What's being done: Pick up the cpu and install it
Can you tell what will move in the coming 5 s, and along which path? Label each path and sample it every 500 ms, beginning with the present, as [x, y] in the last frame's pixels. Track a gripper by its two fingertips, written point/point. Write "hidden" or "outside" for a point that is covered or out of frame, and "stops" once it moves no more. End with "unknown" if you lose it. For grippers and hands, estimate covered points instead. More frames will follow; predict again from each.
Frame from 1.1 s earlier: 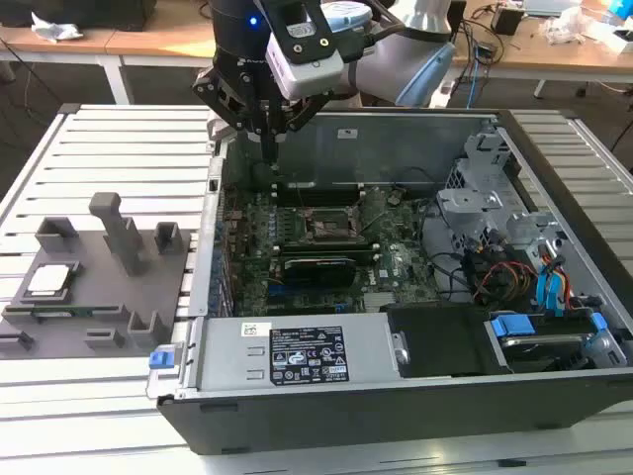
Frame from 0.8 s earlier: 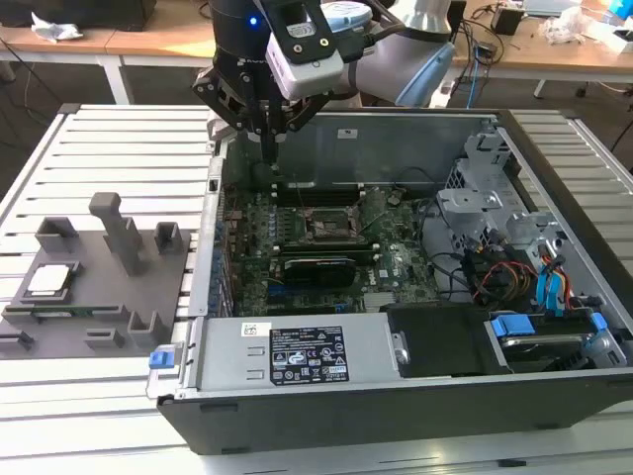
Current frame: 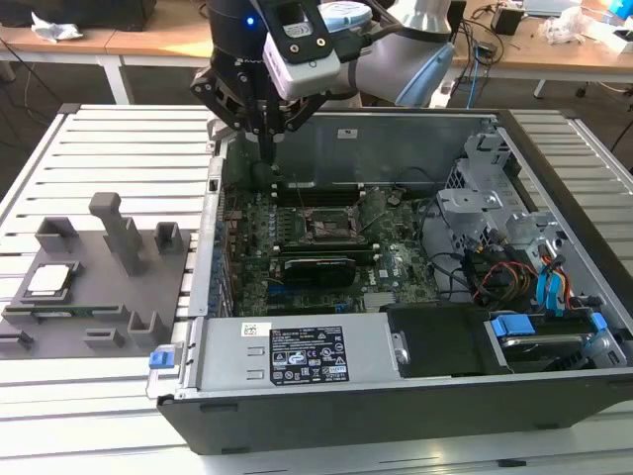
gripper: [268, 160]/[268, 160] [265, 160]/[264, 160] [259, 160]/[259, 160] [255, 160]/[254, 160] [250, 160]/[249, 160] [244, 160]/[243, 160] [239, 160]/[238, 160] [231, 160]/[230, 160] [221, 160]/[221, 160] [212, 160]/[212, 160] [205, 160]/[204, 160]

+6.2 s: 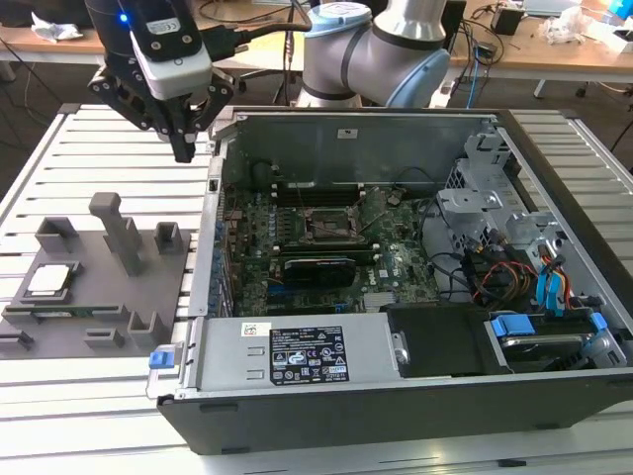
gripper: [186, 160]/[186, 160] [175, 160]/[174, 160] [163, 160]/[162, 160] [153, 160]/[153, 160] [139, 160]/[139, 160] [126, 160]/[125, 160] [108, 160]/[108, 160] [89, 160]/[89, 160] [76, 160]/[76, 160] [65, 164]/[64, 164] [57, 168]/[56, 168]

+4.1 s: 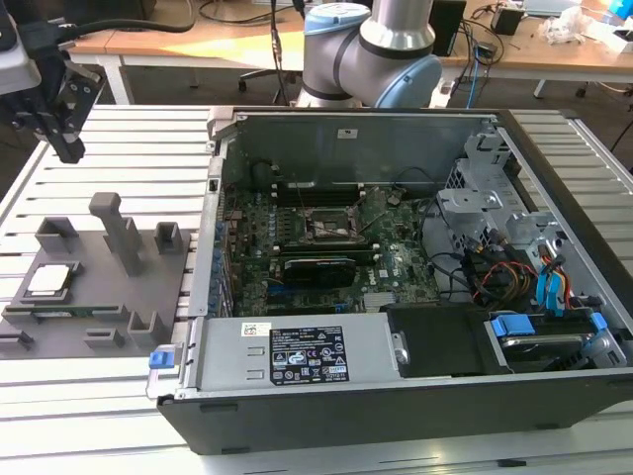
gripper: [74, 161]/[74, 161] [63, 164]/[62, 164] [55, 169]/[55, 169] [48, 173]/[47, 173] [38, 177]/[37, 177] [27, 180]/[27, 180] [19, 182]/[18, 182] [10, 185]/[10, 185] [14, 191]/[13, 191] [18, 198]/[18, 198] [23, 205]/[23, 205]

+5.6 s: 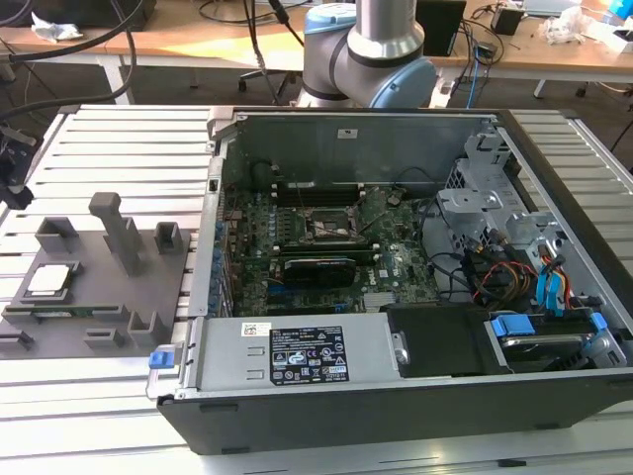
gripper: [25, 206]/[24, 206] [25, 206]/[24, 206] [25, 207]/[24, 207] [24, 214]/[24, 214] [31, 225]/[30, 224] [35, 231]/[35, 231] [39, 237]/[39, 237] [42, 241]/[42, 241] [44, 243]/[43, 243] stops

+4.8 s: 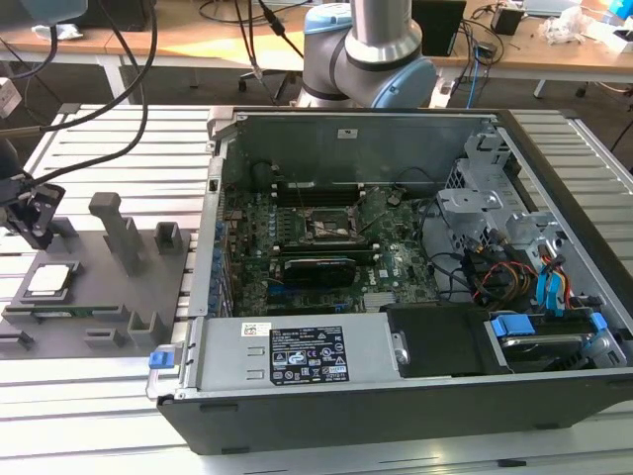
gripper: [45, 246]/[45, 246] [47, 250]/[46, 250] [48, 255]/[48, 255] [49, 259]/[49, 259] [50, 261]/[49, 261] [50, 262]/[50, 262] [50, 270]/[49, 270] [45, 274]/[45, 274] [44, 275]/[43, 275] [47, 275]/[40, 275] [57, 275]/[29, 274]

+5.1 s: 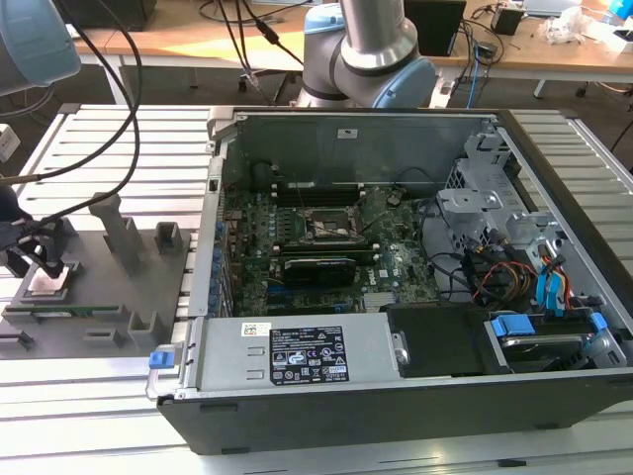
gripper: [57, 274]/[28, 274] [60, 275]/[26, 274] [62, 276]/[28, 276] [63, 276]/[26, 276] [69, 275]/[17, 274] [70, 276]/[18, 275] [71, 278]/[20, 278] [73, 280]/[22, 280] [75, 282]/[25, 282] stops

